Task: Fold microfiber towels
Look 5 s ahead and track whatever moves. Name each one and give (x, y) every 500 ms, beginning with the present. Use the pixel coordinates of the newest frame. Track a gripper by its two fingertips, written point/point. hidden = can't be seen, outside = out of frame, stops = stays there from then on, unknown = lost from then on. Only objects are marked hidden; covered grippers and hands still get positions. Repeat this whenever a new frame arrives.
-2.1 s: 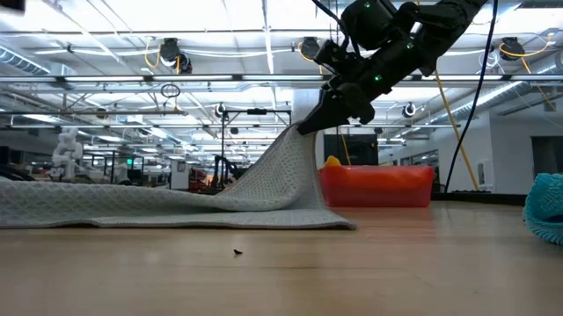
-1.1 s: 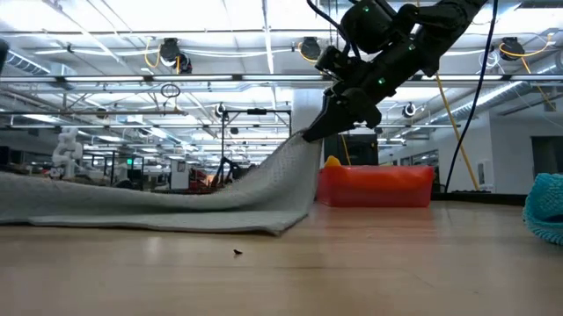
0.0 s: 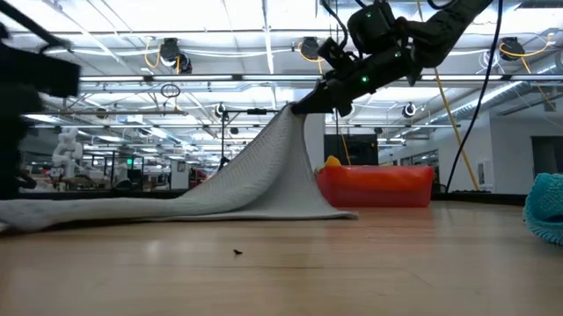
gray microfiber towel: (216, 183) (251, 186) (251, 186) (241, 182) (228, 182) (244, 192) (247, 193) stops
robot's left gripper: outside/(10, 204) (154, 189)/(162, 185) (125, 208)/(109, 221) (142, 206)/(139, 207) (175, 167)/(169, 165) (226, 179)/(228, 171) (172, 145)/(172, 132) (191, 196)/(198, 194) (231, 185)/(239, 184) (264, 165)/(265, 165) (192, 173)/(193, 172)
robot's right gripper: (292, 111)/(292, 111) (293, 112)/(293, 112) (293, 114)/(293, 114) (295, 117)/(295, 117) (298, 123)/(298, 123) stops

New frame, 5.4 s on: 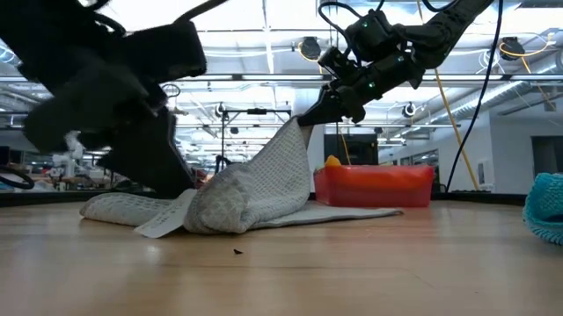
gray microfiber towel: (248, 194) (248, 194) (248, 194) (248, 194) (248, 194) (248, 194) (248, 194) (255, 194) (256, 193) (252, 192) (232, 186)
robot's left gripper: (198, 200)/(197, 202) (215, 192)/(206, 206) (239, 195)/(227, 209) (235, 204)/(234, 205) (231, 143)/(231, 143) (241, 184)/(231, 195) (239, 195)/(221, 207) (265, 196)/(261, 208) (280, 181)/(278, 189) (274, 171)/(274, 171) (166, 116)/(165, 116)

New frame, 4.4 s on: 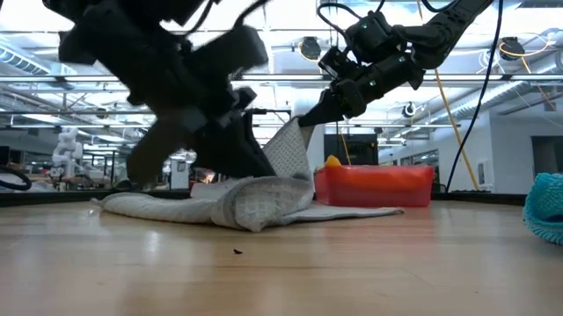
gray microfiber towel: (255, 194) (238, 186) (208, 188) (178, 190) (194, 201) (197, 201) (197, 200) (196, 199) (195, 199) (197, 189) (200, 178)
robot's left gripper: (277, 183)/(277, 183) (194, 127)/(194, 127) (54, 111)/(49, 110) outside (37, 129)/(9, 123) (133, 156)/(138, 162) (123, 184)/(128, 187) (103, 211)/(104, 213) (113, 185)/(113, 185) (112, 118)/(112, 118) (109, 101)/(109, 101)
robot's right gripper: (299, 124)/(299, 124) (300, 127)/(300, 127) (301, 127)/(301, 127) (303, 131)/(303, 131) (301, 129)/(301, 129) (297, 120)/(297, 120) (296, 120)/(296, 120) (296, 118)/(295, 118) (295, 118)/(295, 118) (293, 107)/(293, 107) (293, 120)/(293, 120)

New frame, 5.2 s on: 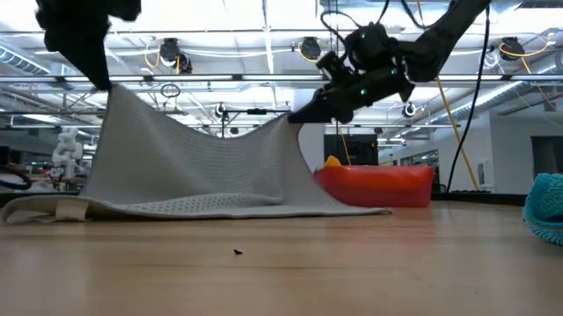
gray microfiber towel: (201, 174) (209, 149) (238, 149) (213, 190) (227, 196) (229, 196) (231, 196) (232, 197) (232, 197) (232, 197) (221, 192)
robot's left gripper: (106, 92)/(107, 91) outside (100, 14)/(100, 14) (110, 119)/(110, 119) (108, 164)/(112, 166) (120, 163)/(134, 167) (121, 170)/(139, 176) (122, 189)/(127, 191) (116, 200)/(117, 201) (103, 202)/(102, 201) (69, 187)/(69, 187)
robot's right gripper: (289, 119)/(289, 119) outside (320, 24)/(320, 24) (302, 130)/(302, 130) (301, 128)/(301, 128) (299, 127)/(299, 127) (299, 127)/(299, 127) (299, 126)/(299, 126) (299, 126)/(299, 126) (299, 126)/(299, 126) (297, 120)/(297, 120)

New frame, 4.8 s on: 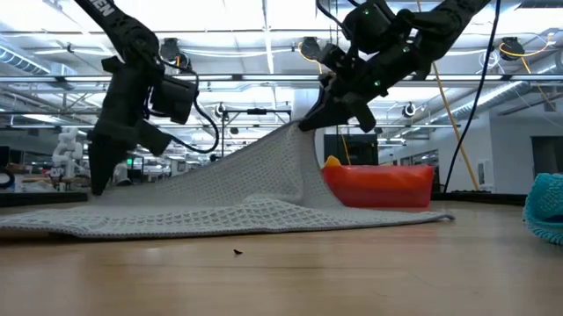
gray microfiber towel: (230, 197) (207, 184) (186, 166) (167, 145) (180, 183) (169, 183) (163, 180) (163, 182) (164, 185) (166, 190) (167, 198)
robot's left gripper: (91, 194)/(91, 194) (59, 149)/(59, 149) outside (34, 54)/(34, 54) (97, 108)/(97, 108) (98, 103)/(98, 102) (83, 88)/(83, 88) (53, 114)/(53, 114) (30, 129)/(30, 129) (30, 128)/(30, 127) (37, 135)/(34, 131)
robot's right gripper: (300, 128)/(300, 128) (294, 113)/(294, 113) (287, 84)/(287, 84) (280, 64)/(280, 64) (287, 138)/(287, 138) (304, 163)/(304, 162) (323, 159)/(322, 159) (346, 178)/(345, 178) (367, 191)/(367, 191) (380, 195)/(379, 195) (393, 205)/(386, 206)

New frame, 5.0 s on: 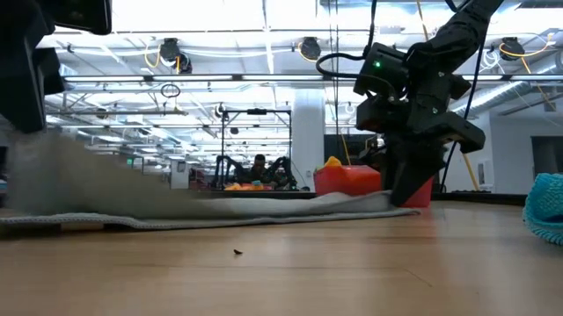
gray microfiber towel: (167, 198) (178, 204) (189, 210) (191, 214) (187, 217) (182, 220) stops
robot's left gripper: (37, 135)/(34, 131) (44, 143)/(29, 122) (138, 110)/(141, 101) (185, 138)/(190, 136) (117, 251)/(119, 255) (149, 91)/(150, 80) (210, 112)/(217, 104) (234, 104)/(243, 96) (264, 146)/(273, 140) (296, 118)/(310, 95) (284, 65)/(293, 40)
robot's right gripper: (393, 205)/(386, 206) (404, 194)/(387, 198) (394, 148)/(377, 155) (377, 160)/(375, 161) (381, 188)/(380, 188) (373, 172)/(373, 172) (384, 177)/(383, 178) (373, 174)/(371, 172) (404, 193)/(397, 200) (424, 116)/(417, 136) (414, 97)/(421, 116)

